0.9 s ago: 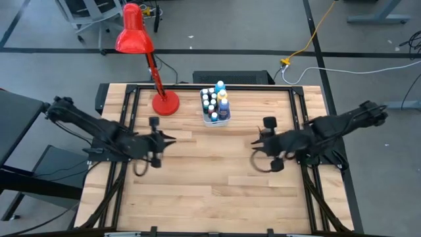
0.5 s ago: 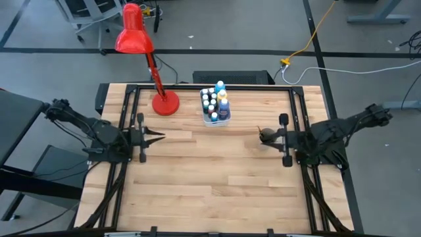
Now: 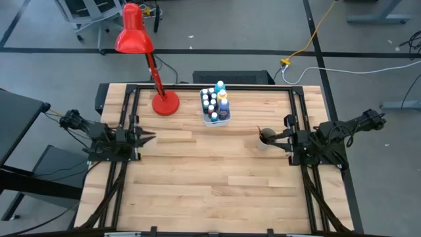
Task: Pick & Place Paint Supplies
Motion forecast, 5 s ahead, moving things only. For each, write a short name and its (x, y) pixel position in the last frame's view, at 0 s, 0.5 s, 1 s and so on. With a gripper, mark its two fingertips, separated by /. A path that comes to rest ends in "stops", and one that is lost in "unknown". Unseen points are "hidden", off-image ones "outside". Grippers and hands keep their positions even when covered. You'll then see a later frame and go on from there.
robot's right gripper: (269, 143)/(268, 139) (275, 141)/(275, 138) (274, 147)/(273, 143) (269, 157)/(268, 153) stops

